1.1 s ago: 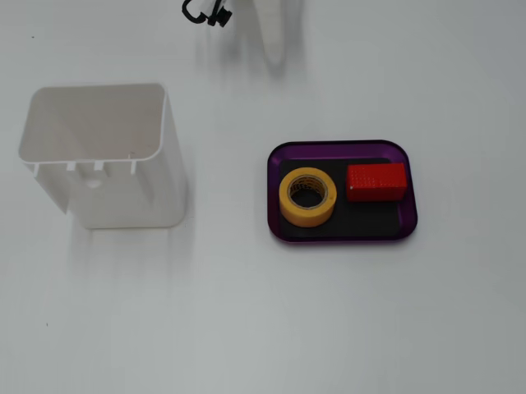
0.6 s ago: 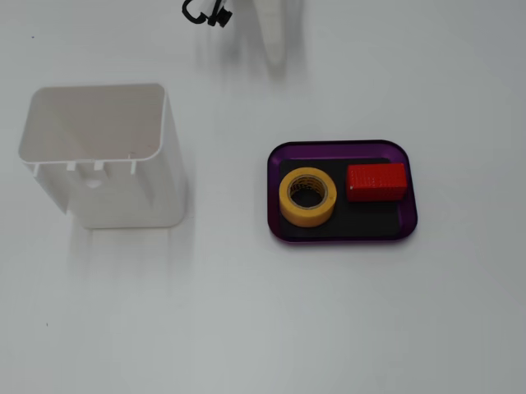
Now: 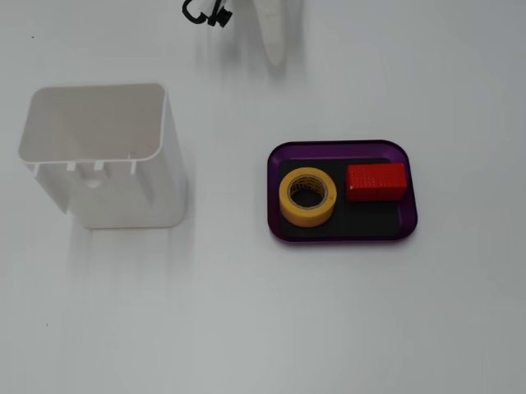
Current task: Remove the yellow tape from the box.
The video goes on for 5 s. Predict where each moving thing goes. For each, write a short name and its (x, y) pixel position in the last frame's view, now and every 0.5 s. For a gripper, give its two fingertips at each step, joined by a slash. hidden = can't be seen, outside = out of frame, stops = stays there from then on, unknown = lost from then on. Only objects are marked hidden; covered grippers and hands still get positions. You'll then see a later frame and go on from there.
yellow tape roll: (307, 197) (307, 197) (307, 197) (307, 197) (306, 201) (303, 213) (303, 213) (307, 210) (310, 178) (313, 126) (293, 78)
white robot gripper: (275, 64)/(276, 67) (281, 79)/(282, 79) (287, 94)/(288, 92) (304, 130)/(303, 124) (322, 173)/(319, 162) (317, 182)/(316, 169) (315, 185)/(312, 168) (307, 203)/(306, 182) (307, 178)/(305, 159) (311, 124)/(309, 111) (290, 79)/(290, 67)

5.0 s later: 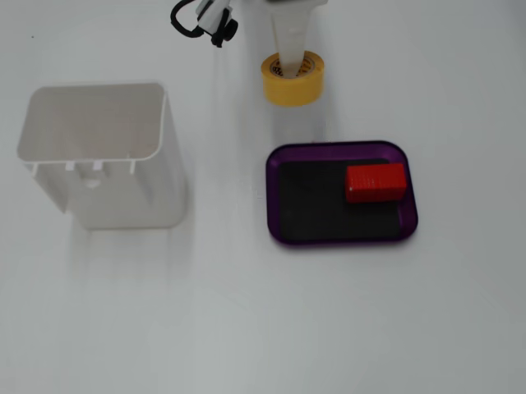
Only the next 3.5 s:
yellow tape roll: (293, 78) (288, 103) (288, 106) (288, 108) stops
white robot gripper: (290, 79)/(290, 67) (285, 102)/(285, 90) (286, 91)/(286, 84) (287, 81)/(287, 78) (288, 71)/(288, 71) (278, 70)/(278, 72) stops

